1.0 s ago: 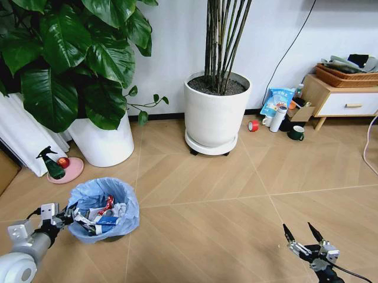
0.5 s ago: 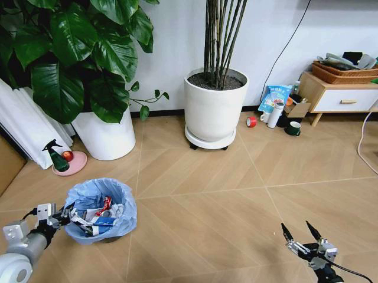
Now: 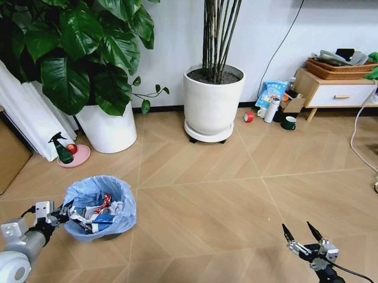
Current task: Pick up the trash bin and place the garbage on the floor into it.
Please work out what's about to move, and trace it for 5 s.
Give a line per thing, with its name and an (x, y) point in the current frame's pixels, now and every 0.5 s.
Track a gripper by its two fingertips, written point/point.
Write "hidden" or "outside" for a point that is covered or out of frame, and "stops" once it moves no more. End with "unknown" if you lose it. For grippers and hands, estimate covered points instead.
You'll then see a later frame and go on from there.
trash bin with blue liner: (100, 208) (96, 206) (93, 207) (90, 208) (90, 208) (90, 208) (91, 208) (91, 208) (93, 206) (93, 201) (91, 198)
robot's left gripper: (72, 202)/(72, 202) (67, 201)/(67, 201) (64, 201)/(65, 201) (61, 202)/(61, 202) (61, 201)/(61, 201) (61, 202)/(61, 202) (61, 202)/(61, 202) (62, 203)/(62, 203) (63, 203)/(63, 203) (67, 192)/(67, 192) (65, 199)/(65, 199)

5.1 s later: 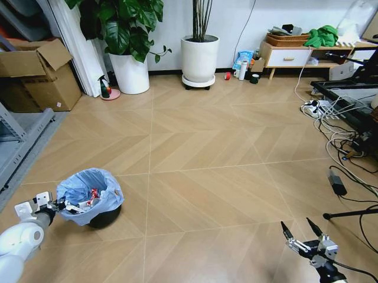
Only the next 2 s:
robot's left gripper: (63, 199)/(64, 199) (53, 185)/(67, 181) (64, 183)/(88, 180) (77, 186)/(100, 184) (77, 186)/(99, 184)
robot's right gripper: (307, 220)/(284, 223) (305, 207)/(282, 209) (293, 172)/(273, 174) (283, 172)/(263, 174) (283, 172)/(263, 174)

